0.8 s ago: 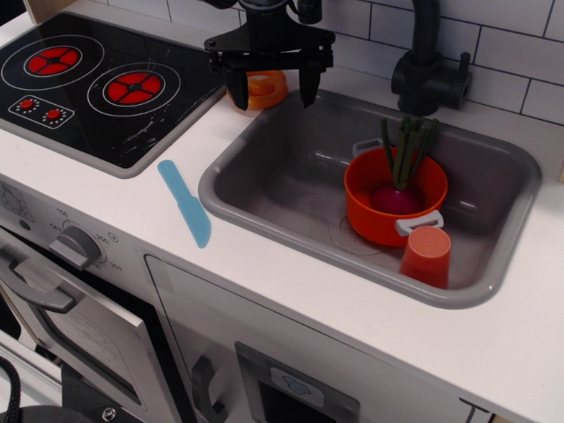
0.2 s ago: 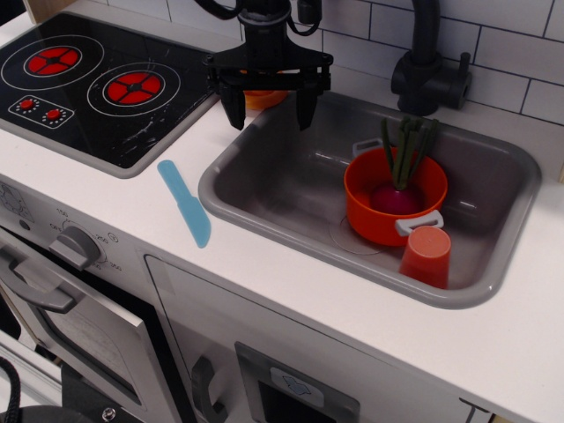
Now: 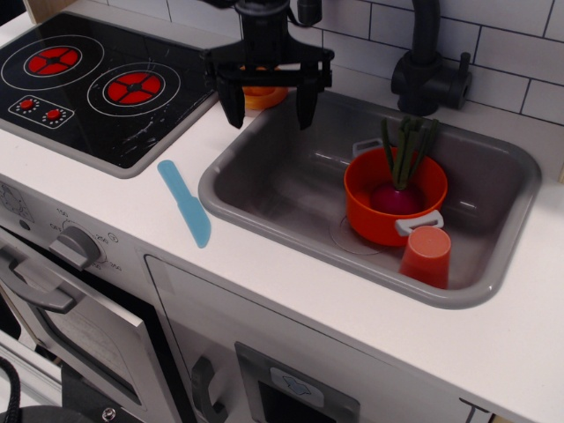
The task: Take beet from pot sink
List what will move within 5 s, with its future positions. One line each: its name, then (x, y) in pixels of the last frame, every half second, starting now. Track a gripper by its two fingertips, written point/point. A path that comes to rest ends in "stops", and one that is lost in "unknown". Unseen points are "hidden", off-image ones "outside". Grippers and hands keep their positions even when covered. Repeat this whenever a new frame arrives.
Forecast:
purple beet with green stalks: (403, 170) (403, 170) (403, 170) (403, 170) (406, 171) (411, 171) (416, 159) (383, 125) (314, 120) (284, 151) (283, 181)
black two-finger gripper: (238, 128)/(303, 129) (297, 140)/(360, 157) (337, 148)/(397, 173) (369, 155)/(433, 176) (391, 162)/(436, 175) (407, 164)/(431, 172) (412, 149)/(425, 152) (373, 109)/(387, 111) (305, 103)/(317, 106) (277, 137)/(288, 141) (277, 169)/(288, 174)

